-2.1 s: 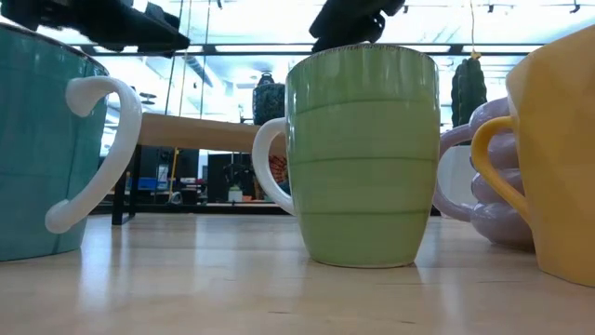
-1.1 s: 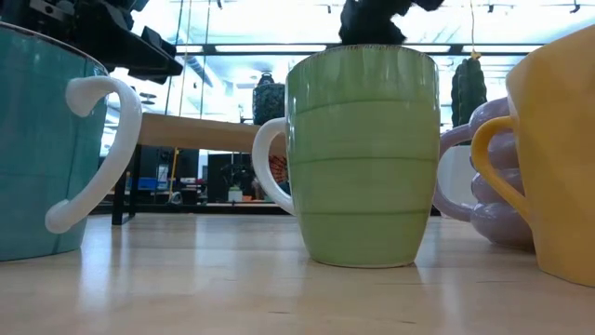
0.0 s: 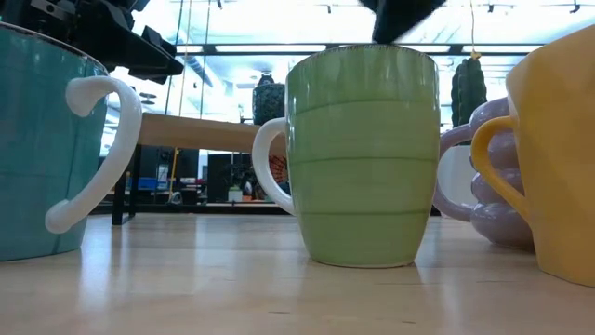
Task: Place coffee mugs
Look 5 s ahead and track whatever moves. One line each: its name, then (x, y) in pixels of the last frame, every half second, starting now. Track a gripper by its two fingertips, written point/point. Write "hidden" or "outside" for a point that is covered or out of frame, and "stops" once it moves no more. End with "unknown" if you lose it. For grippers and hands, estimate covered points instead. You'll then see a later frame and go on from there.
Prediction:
green mug with white handle: (356, 155) (361, 156) (346, 159) (311, 101) (279, 46) (264, 50) (263, 70) (270, 86) (269, 87) (264, 91) (259, 92)
robot's left gripper: (182, 69)/(169, 62) (182, 69)/(169, 62) (182, 69)/(169, 62) (182, 69)/(169, 61) (196, 34)/(185, 24) (195, 21)/(187, 12) (208, 42)/(204, 37) (214, 44)/(211, 38) (221, 51)/(219, 45) (226, 65)/(224, 60) (226, 66)/(224, 61)
robot's right gripper: (430, 11)/(387, 48) (434, 116)/(391, 123) (369, 140)/(367, 140) (331, 67)/(329, 68) (293, 4)/(292, 6) (263, 19)/(263, 20) (272, 51)/(271, 52) (279, 67)/(278, 67) (280, 76)/(278, 76) (277, 76)/(276, 77) (271, 76)/(267, 76)

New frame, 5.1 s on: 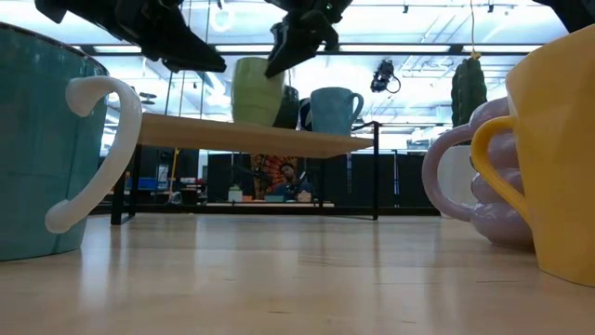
green mug with white handle: (258, 92) (255, 93) (254, 94) (254, 94) (254, 94) (254, 94) (254, 94) (251, 94) (244, 96) stops
robot's left gripper: (226, 68)/(224, 63) (222, 77)/(222, 74) (221, 80)/(220, 76) (220, 81)/(219, 76) (213, 93)/(210, 89) (212, 91)/(208, 88) (216, 86)/(213, 81) (217, 85)/(215, 81) (218, 86)/(217, 82) (215, 85)/(212, 83) (221, 92)/(220, 92)
robot's right gripper: (268, 74)/(265, 74) (264, 71)/(261, 70) (266, 72)/(262, 71) (274, 55)/(269, 50) (302, 80)/(301, 77) (284, 74)/(291, 73) (277, 82)/(286, 83) (265, 90)/(276, 91) (261, 100)/(271, 101) (288, 79)/(295, 81) (326, 70)/(331, 71)

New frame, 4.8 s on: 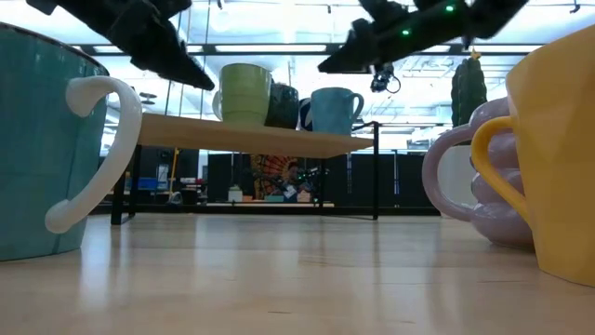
green mug with white handle: (244, 96) (244, 96) (244, 96) (244, 96) (242, 96) (237, 97) (232, 98) (226, 98) (225, 100) stops
robot's left gripper: (214, 88)/(212, 86) (223, 92)/(222, 94) (246, 33)/(249, 29) (258, 62)/(262, 58) (253, 78)/(256, 74) (250, 78)/(250, 78) (237, 78)/(237, 77) (228, 80)/(228, 79) (223, 85)/(223, 84) (226, 85)/(225, 85) (228, 84)/(227, 83)

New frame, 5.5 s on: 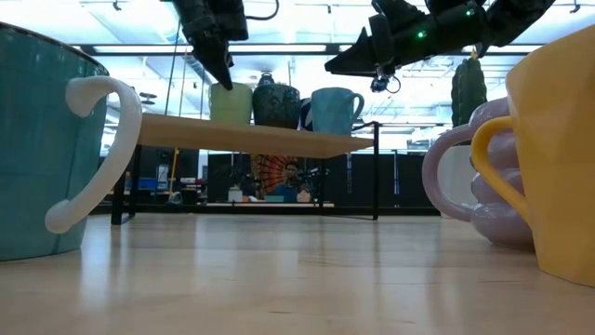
robot's left gripper: (231, 90)/(230, 89) (231, 91)/(230, 89) (231, 90)/(230, 88) (233, 89)/(231, 87) (232, 90)/(230, 88) (236, 91)/(234, 86) (245, 65)/(243, 58) (249, 35)/(249, 27) (231, 64)/(225, 52) (227, 84)/(216, 72) (211, 85)/(192, 73)
robot's right gripper: (326, 68)/(331, 71) (325, 67)/(330, 70) (325, 67)/(330, 70) (325, 66)/(330, 70) (325, 66)/(330, 70) (325, 66)/(330, 70) (325, 66)/(330, 70) (325, 65)/(330, 68) (332, 62)/(333, 67) (412, 56)/(401, 70) (504, 105)/(481, 118)

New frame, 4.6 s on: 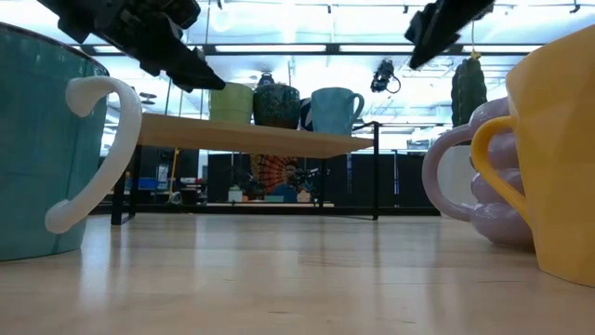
lilac bubble mug: (505, 173) (505, 173) (507, 173) (497, 164) (450, 134) (378, 84) (308, 63) (268, 76) (257, 79) (259, 87) (261, 94)
robot's left gripper: (224, 86)/(213, 74) (210, 84)/(191, 72) (216, 97)/(204, 92) (213, 102)/(201, 100) (211, 104)/(201, 101) (206, 104)/(195, 99) (195, 99)/(180, 91) (196, 93)/(187, 81) stops
robot's right gripper: (427, 51)/(413, 68) (513, 109)/(490, 123) (528, 134)/(509, 146) (497, 147)/(493, 150) (441, 144)/(440, 145) (375, 77)/(375, 78) (307, 56)/(307, 57) (273, 66)/(273, 66) (262, 64)/(262, 64) (265, 75)/(265, 75) (263, 73)/(263, 73)

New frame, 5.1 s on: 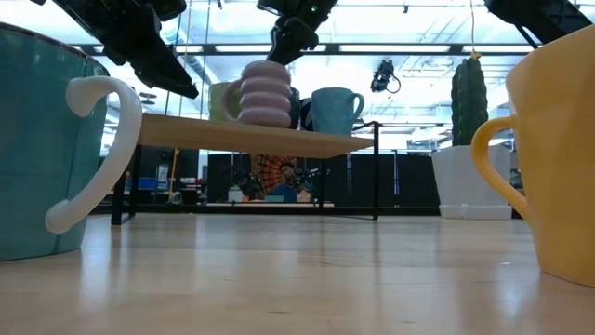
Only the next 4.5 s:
robot's left gripper: (197, 95)/(190, 82) (199, 95)/(194, 84) (207, 88)/(204, 78) (223, 65)/(219, 59) (248, 36)/(244, 30) (266, 54)/(264, 49) (275, 73)/(273, 69) (272, 74)/(272, 72) (271, 74)/(272, 72) (273, 59)/(274, 57)
robot's right gripper: (264, 73)/(263, 73) (264, 70)/(263, 70) (289, 39)/(288, 40) (315, 21)/(314, 24) (336, 32)/(335, 34) (373, 35)/(372, 38) (383, 38)/(382, 42) stops

